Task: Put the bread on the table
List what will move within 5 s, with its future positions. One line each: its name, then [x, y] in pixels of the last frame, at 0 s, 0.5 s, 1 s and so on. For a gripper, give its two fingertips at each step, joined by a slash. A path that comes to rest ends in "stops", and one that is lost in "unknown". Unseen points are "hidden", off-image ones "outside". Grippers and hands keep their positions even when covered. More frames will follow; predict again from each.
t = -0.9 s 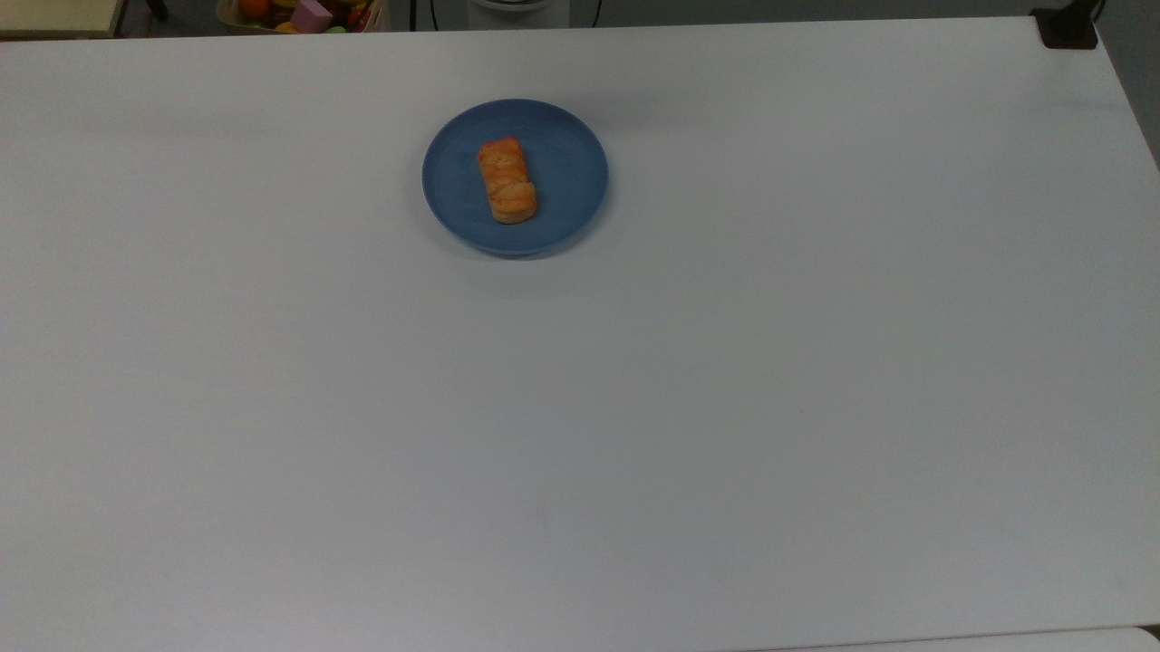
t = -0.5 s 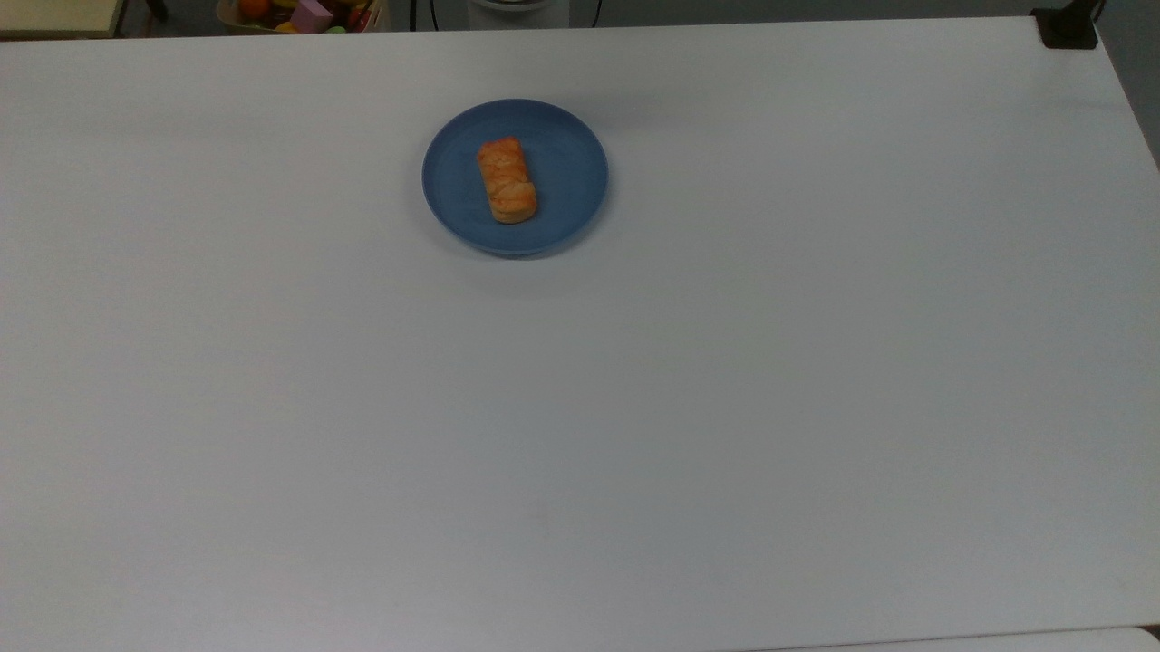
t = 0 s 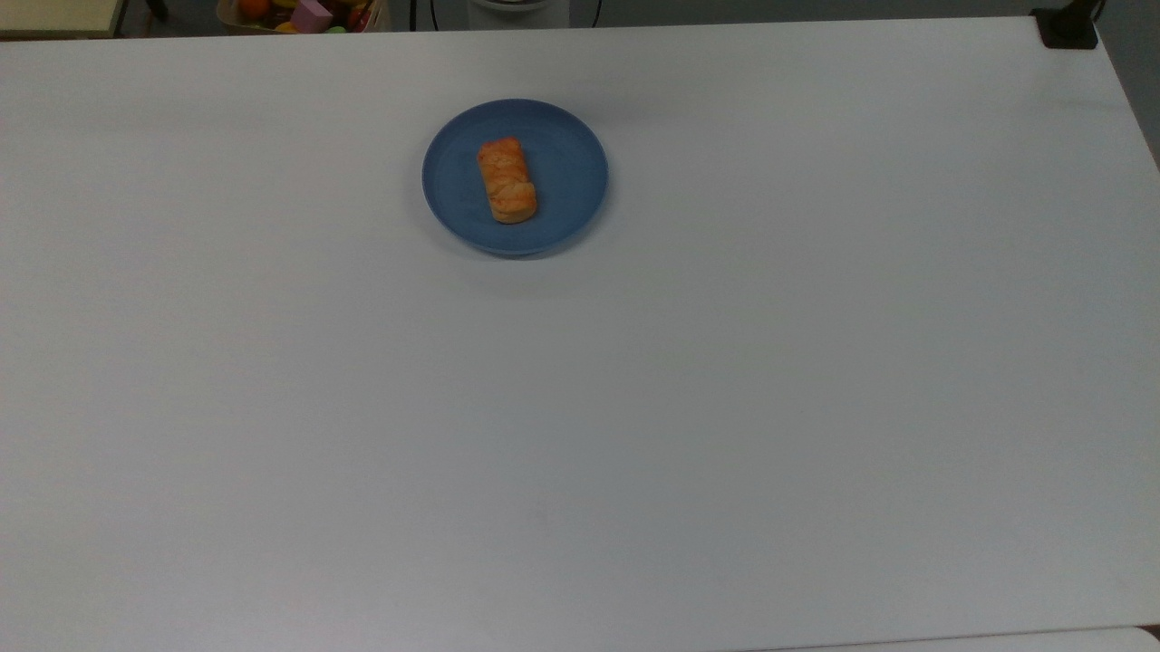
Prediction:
golden bread pastry: [507, 179] [507, 179] [507, 179] [507, 179] [507, 180] [504, 182] [504, 182] [498, 147] [455, 123] [358, 128] [227, 188]
gripper: outside outside [425, 74]/[511, 67] [450, 140]/[527, 132] [467, 180]/[540, 171] [478, 188]/[532, 182] [489, 190]/[522, 186] [482, 151]/[517, 147] [456, 115]/[494, 113] [344, 122]/[383, 123] [209, 180]/[249, 185]

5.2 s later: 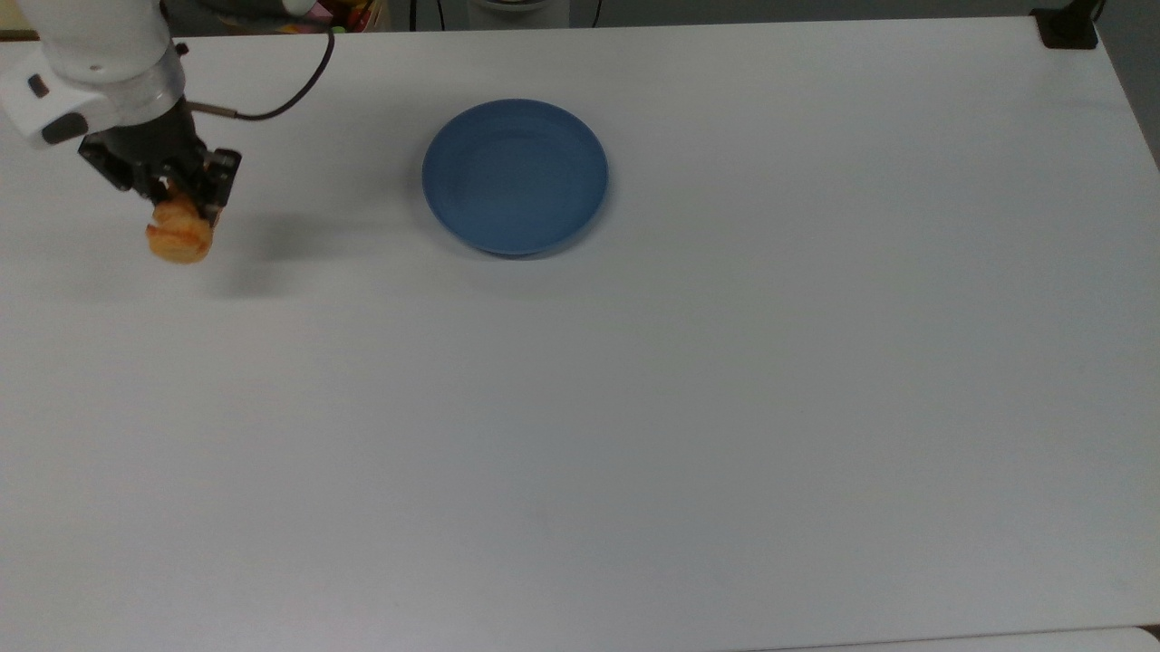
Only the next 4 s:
golden bread pastry: [181, 221] [170, 306] [163, 355] [172, 366] stops
gripper: [173, 213]/[213, 219] [161, 306]/[200, 314] [152, 355]/[194, 364] [151, 360]/[203, 371] [135, 352]/[215, 369] [129, 346]/[219, 362] [230, 244]/[329, 250] [364, 96]/[466, 102] [383, 4]/[482, 7]

